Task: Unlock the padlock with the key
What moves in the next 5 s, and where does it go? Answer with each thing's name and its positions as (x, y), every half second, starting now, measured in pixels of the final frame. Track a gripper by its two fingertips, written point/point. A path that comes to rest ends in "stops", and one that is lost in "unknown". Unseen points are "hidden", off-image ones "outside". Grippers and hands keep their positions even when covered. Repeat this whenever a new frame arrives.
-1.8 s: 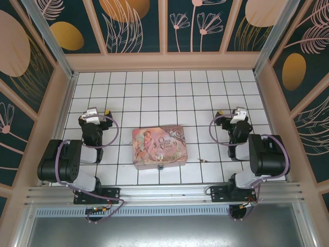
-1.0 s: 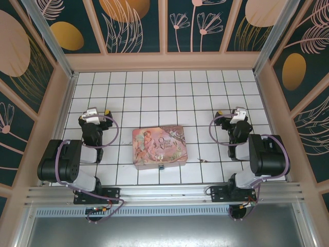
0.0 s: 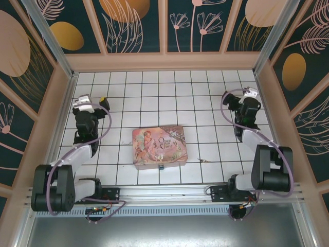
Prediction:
pink illustrated box: (159, 147) (159, 147) (159, 147) (159, 146) (158, 132) (159, 120) (162, 117) stops
small blue padlock: (161, 167) (161, 167) (161, 167) (160, 166) (158, 150) (160, 137) (162, 134) stops
robot's left gripper: (83, 103)/(101, 98) (96, 118)/(110, 110) (122, 135)/(133, 130) (130, 144)/(140, 140) (134, 128)/(144, 124) (136, 116)/(147, 111) (139, 112)/(152, 108) (139, 107)/(153, 103) (128, 96)/(144, 91) (131, 108)/(145, 103) (136, 116)/(149, 112)
robot's right gripper: (228, 92)/(245, 98) (199, 108)/(211, 112) (178, 129)/(188, 132) (179, 141)/(185, 143) (179, 128)/(182, 130) (178, 112)/(182, 114) (176, 108)/(186, 114) (179, 100)/(193, 109) (197, 124)/(211, 132) (199, 137)/(209, 143) (198, 147)/(207, 153)

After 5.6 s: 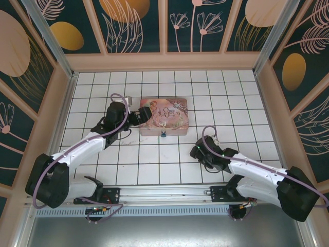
small metal keys: hidden hidden hidden hidden hidden hidden hidden hidden (194, 166) (189, 162) (185, 156)
robot's right gripper: (194, 153)/(203, 158) (188, 156)/(198, 161) (186, 159)/(197, 162) (189, 160)/(200, 162) (190, 161)/(203, 163) (191, 159)/(201, 160) (193, 162)/(201, 163) (193, 162)/(199, 163) (194, 162)/(194, 162) (190, 157)/(190, 157) (186, 150)/(186, 150)

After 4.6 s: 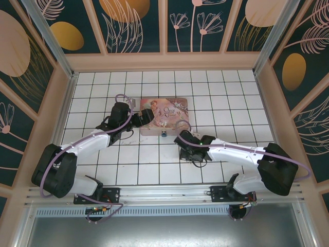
small metal keys: (188, 161) (184, 155) (182, 154) hidden hidden hidden hidden hidden hidden (165, 100) (155, 98)
robot's left gripper: (139, 119)/(152, 114) (142, 120)/(154, 114) (141, 118)/(152, 112) (140, 118)/(152, 111) (140, 118)/(152, 111) (140, 118)/(152, 112) (140, 116)/(151, 110) (145, 119)/(153, 110) (149, 117)/(149, 106) (151, 109)/(147, 99) (153, 107)/(147, 97)
robot's right gripper: (188, 154)/(188, 154) (184, 147)/(184, 147) (177, 141)/(183, 142) (179, 151)/(187, 150) (179, 152)/(184, 151) (180, 151)/(180, 151) (177, 145)/(177, 146) (172, 134)/(172, 134) (171, 114)/(172, 114) (167, 102)/(167, 102) (157, 98)/(157, 98)

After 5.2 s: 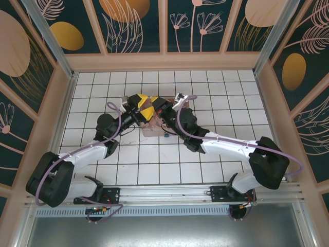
small metal keys: (151, 97) (150, 99) (151, 99) (152, 99) (152, 99) (155, 100) (176, 107) (178, 111) (165, 114) stops
robot's left gripper: (153, 107)/(147, 97) (152, 105)/(147, 96) (151, 105)/(147, 97) (150, 103)/(146, 98) (149, 104)/(147, 100) (148, 103)/(148, 102) (151, 105)/(151, 104) (157, 111)/(157, 111) (161, 113)/(161, 113) stops
robot's right gripper: (154, 98)/(154, 98) (152, 101)/(152, 101) (154, 100)/(154, 100) (154, 100)/(154, 100) (154, 100)/(154, 100) (155, 100)/(155, 100) (186, 105)/(189, 111) (178, 113)/(182, 114) (167, 114)/(170, 113) (165, 114)/(167, 113) (166, 113)/(166, 113)

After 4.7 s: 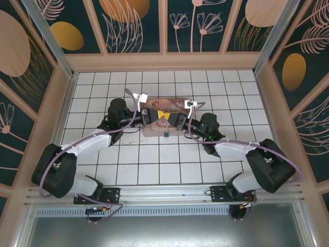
small metal keys: (163, 114) (166, 113) (162, 114) (162, 116) (161, 117) (158, 119) (160, 117) (165, 110) (166, 105) (162, 102) (158, 101)
robot's left gripper: (163, 113)/(163, 113) (160, 111)/(164, 110) (158, 113)/(161, 104) (159, 116)/(160, 107) (159, 114)/(160, 108) (159, 113)/(160, 111) (159, 112)/(159, 112) (160, 105)/(160, 105) (159, 95)/(159, 95) stops
robot's right gripper: (165, 114)/(166, 114) (168, 113)/(168, 113) (164, 115)/(164, 115) (165, 116)/(165, 116) (161, 116)/(161, 116) (158, 118)/(158, 118) (157, 119)/(164, 116) (171, 109)/(178, 110) (171, 104)/(174, 107) (164, 103)/(166, 105) (161, 102)/(162, 103)

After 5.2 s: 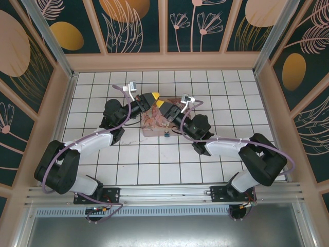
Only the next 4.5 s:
small metal keys: (157, 100) (157, 101) (156, 100) (156, 101) (156, 101) (155, 102) (155, 102) (161, 104) (174, 108) (185, 112)
robot's left gripper: (158, 94)/(158, 94) (158, 94)/(158, 94) (158, 95)/(158, 95) (158, 95)/(158, 95) (158, 95)/(158, 95) (158, 95)/(158, 95) (156, 97)/(156, 96) (149, 98)/(153, 93) (145, 116)/(154, 113) (154, 140)/(164, 140)
robot's right gripper: (159, 101)/(160, 102) (158, 102)/(159, 102) (158, 101)/(158, 101) (158, 102)/(158, 102) (157, 103)/(158, 103) (157, 103)/(157, 103) (157, 104)/(157, 104) (163, 104)/(163, 104) (178, 107)/(178, 107) (187, 114)/(187, 114)

